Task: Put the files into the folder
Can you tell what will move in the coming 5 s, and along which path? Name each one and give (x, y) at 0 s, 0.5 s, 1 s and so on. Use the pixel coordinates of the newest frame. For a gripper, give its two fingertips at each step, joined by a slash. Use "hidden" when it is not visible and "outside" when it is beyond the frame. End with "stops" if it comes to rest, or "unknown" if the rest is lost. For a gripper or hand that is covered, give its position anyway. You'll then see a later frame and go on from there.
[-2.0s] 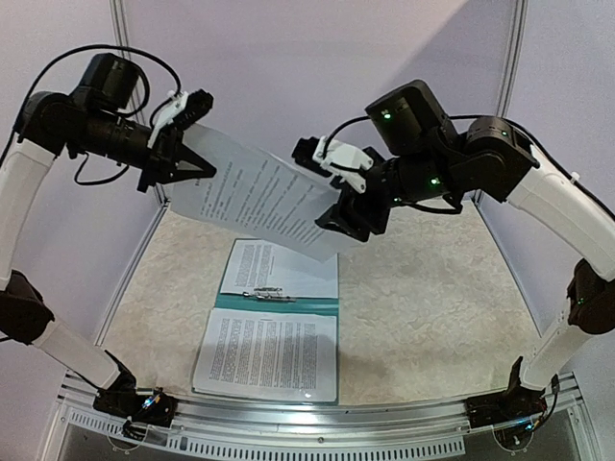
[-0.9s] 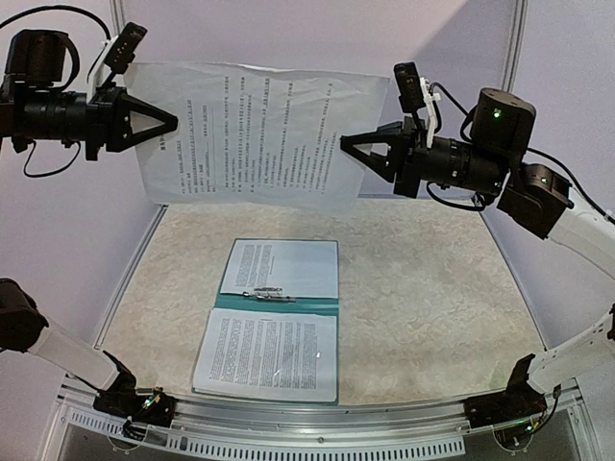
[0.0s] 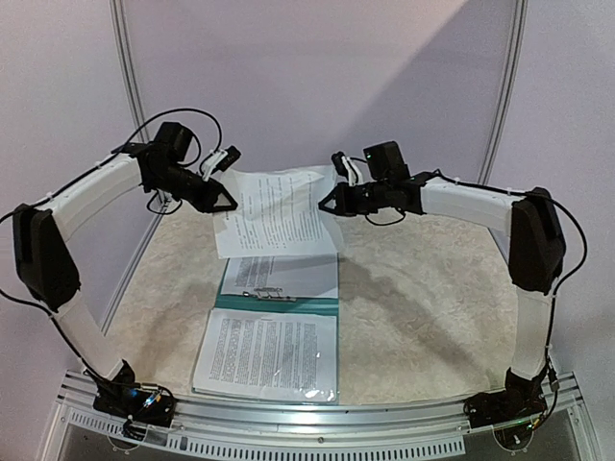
white printed paper sheet: (279, 214) (282, 244) (283, 252) (282, 256) (281, 258) (281, 261) (281, 263) (283, 267) stops
robot's left gripper: (236, 207)/(236, 207) (246, 240)/(246, 240) (249, 239)/(249, 239) (247, 244)/(247, 244) (242, 249)/(246, 251) (237, 255)/(238, 255) (236, 256)/(237, 257) (228, 256)/(239, 260) (222, 251)/(234, 257) (218, 262)/(228, 265) (211, 265)/(217, 267)
robot's right gripper: (318, 207)/(318, 207) (323, 242)/(323, 242) (322, 246)/(322, 246) (323, 250)/(323, 250) (322, 253)/(322, 253) (322, 255)/(322, 255) (322, 259)/(322, 259) (318, 259)/(333, 267) (319, 254)/(343, 264) (347, 259)/(355, 261) (353, 267)/(353, 267)

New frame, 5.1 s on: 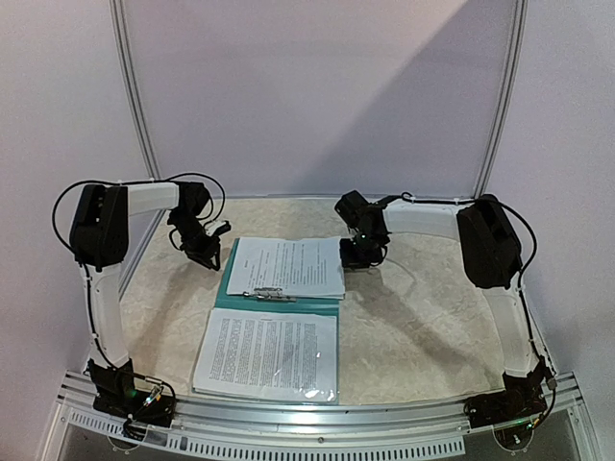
robot's right gripper: (352, 267)/(352, 267) (342, 269)/(342, 269) (336, 268)/(336, 268) (341, 267)/(341, 267) (338, 248)/(346, 248) (332, 258)/(336, 258) (333, 264)/(336, 264) (331, 266)/(332, 266) (328, 267)/(331, 267) (325, 267)/(330, 267) (322, 268)/(332, 267)

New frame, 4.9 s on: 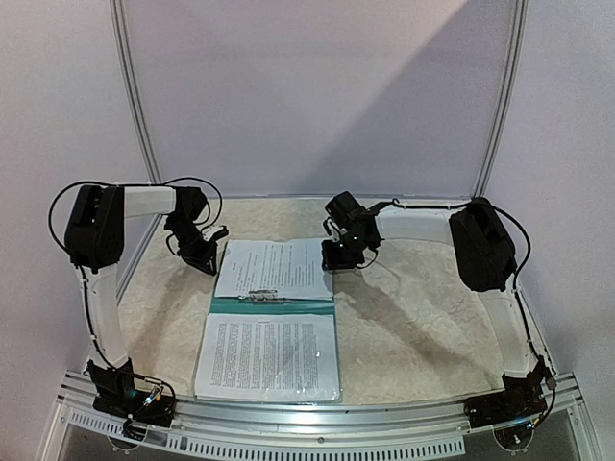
robot's left gripper: (210, 272)/(214, 273) (207, 267)/(211, 268) (216, 286)/(223, 290) (237, 300)/(246, 298) (241, 299)/(250, 298) (252, 298)/(260, 297) (280, 285)/(287, 286) (199, 253)/(207, 269) (174, 282)/(179, 306) (180, 294)/(186, 316) (216, 282)/(219, 308)
robot's right gripper: (322, 268)/(331, 267) (320, 255)/(333, 254) (280, 276)/(292, 276) (304, 279)/(318, 280) (306, 275)/(320, 275) (306, 275)/(321, 275) (307, 275)/(322, 275) (295, 271)/(309, 272) (268, 268)/(283, 270) (267, 284)/(281, 285) (272, 283)/(281, 284)

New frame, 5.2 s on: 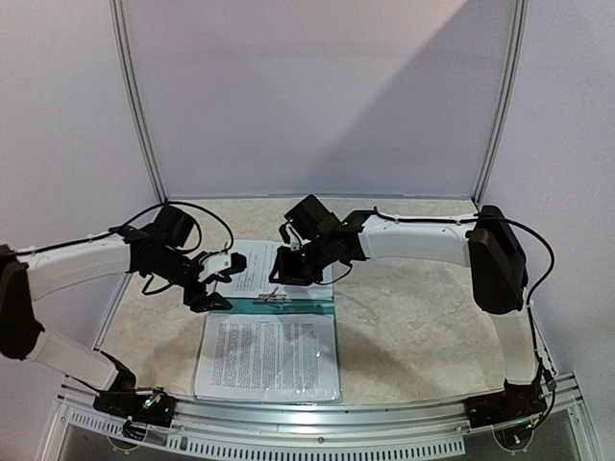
robot's left gripper: (230, 282)/(231, 308) (244, 282)/(242, 300) (235, 221)/(243, 233) (236, 215)/(245, 225) (238, 230)/(245, 241) (234, 233)/(241, 245) (233, 219)/(241, 234) (227, 233)/(236, 248) (226, 231)/(235, 245) (225, 229)/(234, 244) (225, 257)/(230, 270)
robot's right gripper: (272, 279)/(281, 281) (274, 288)/(282, 290) (272, 289)/(283, 291) (281, 278)/(294, 280) (310, 280)/(324, 283) (323, 292)/(338, 294) (329, 274)/(343, 278) (329, 281)/(336, 283) (327, 285)/(333, 286) (328, 290)/(336, 291) (306, 269)/(318, 270)

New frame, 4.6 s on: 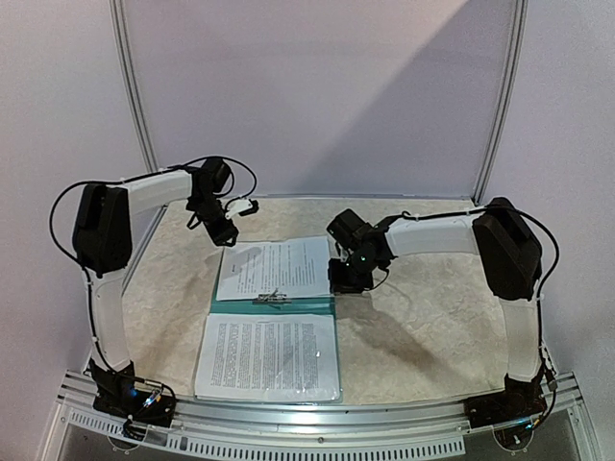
robot's left gripper: (225, 231)/(233, 245) (227, 267)/(231, 279) (231, 273)/(237, 284) (236, 279)/(242, 291) (247, 283)/(248, 300) (252, 285)/(251, 301) (254, 285)/(252, 301) (262, 288)/(261, 301) (261, 294)/(261, 298) (263, 297)/(262, 298) (264, 307)/(264, 307)
robot's right gripper: (332, 289)/(340, 290) (285, 268)/(297, 269) (273, 288)/(281, 289) (281, 292)/(284, 293) (284, 293)/(286, 294) (285, 292)/(287, 292) (287, 290)/(288, 291) (287, 289)/(288, 290) (287, 289)/(288, 289) (289, 293)/(290, 294) (292, 301)/(293, 302)

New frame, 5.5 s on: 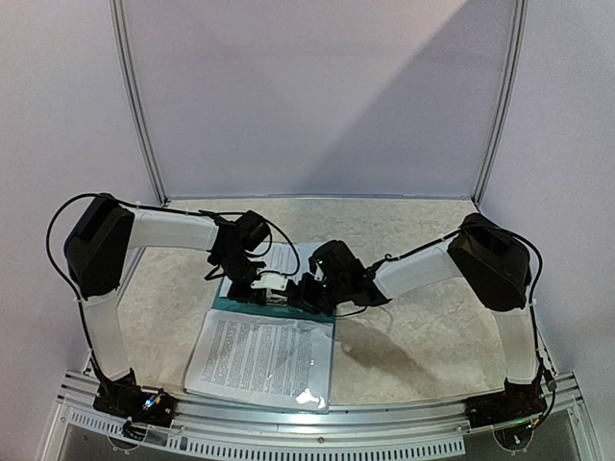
robot's left gripper: (263, 306)/(263, 307) (262, 306)/(262, 306) (262, 305)/(262, 306) (262, 305)/(262, 307) (260, 305)/(260, 307) (273, 297)/(274, 300) (273, 299)/(273, 300) (271, 304)/(271, 305) (268, 308)/(269, 308) (268, 306)/(268, 306) (266, 278)/(266, 279)
robot's right gripper: (293, 303)/(294, 304) (292, 307)/(293, 308) (292, 310)/(293, 311) (291, 309)/(292, 309) (290, 312)/(291, 312) (288, 311)/(289, 311) (286, 310)/(287, 311) stops

